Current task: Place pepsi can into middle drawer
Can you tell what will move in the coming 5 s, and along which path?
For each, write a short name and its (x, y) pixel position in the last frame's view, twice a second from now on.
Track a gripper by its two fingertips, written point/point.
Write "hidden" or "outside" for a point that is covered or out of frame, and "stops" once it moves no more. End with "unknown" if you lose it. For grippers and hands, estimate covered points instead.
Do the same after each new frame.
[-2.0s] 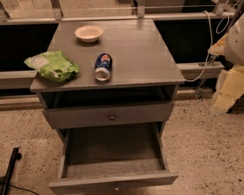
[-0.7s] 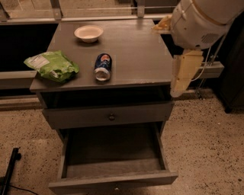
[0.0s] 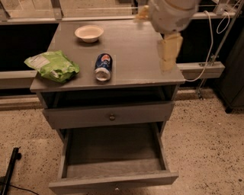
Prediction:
blue pepsi can: (103, 67) (103, 67) (103, 67) (103, 67) (103, 67) (103, 67) (103, 67) (105, 71) (112, 67) (123, 65) (140, 67)
robot gripper with yellow fingers: (135, 20)/(165, 72) (124, 23)/(161, 67) (114, 26)/(154, 62) (103, 30)/(147, 58) (96, 44)/(140, 60) (95, 53)/(135, 66) (93, 65)/(125, 71) (95, 71)/(116, 76) (101, 64)/(122, 74) (112, 59)/(132, 74) (132, 60)/(148, 77)

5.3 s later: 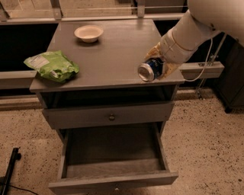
blue pepsi can: (152, 69) (153, 79) (152, 106) (148, 125) (146, 133) (147, 139) (141, 139) (136, 145) (133, 153) (131, 159) (132, 161)
robot gripper with yellow fingers: (144, 60)/(158, 79) (147, 71)/(159, 90) (149, 99)/(159, 119) (146, 117)/(153, 138) (145, 124)/(151, 145) (145, 131)/(150, 151) (139, 132)/(143, 151) (135, 138)/(138, 156) (133, 146)/(135, 163) (132, 152)/(134, 169) (132, 153)/(135, 170)

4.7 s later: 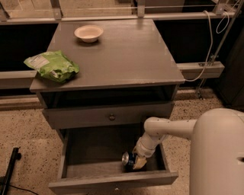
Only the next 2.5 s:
blue pepsi can: (131, 159) (131, 161) (129, 163) (130, 165) stops
robot gripper with yellow fingers: (132, 152)/(134, 169) (132, 151)/(135, 171) (131, 144)/(136, 171) (132, 144)/(141, 179) (135, 146)/(144, 179) (137, 148)/(145, 176)

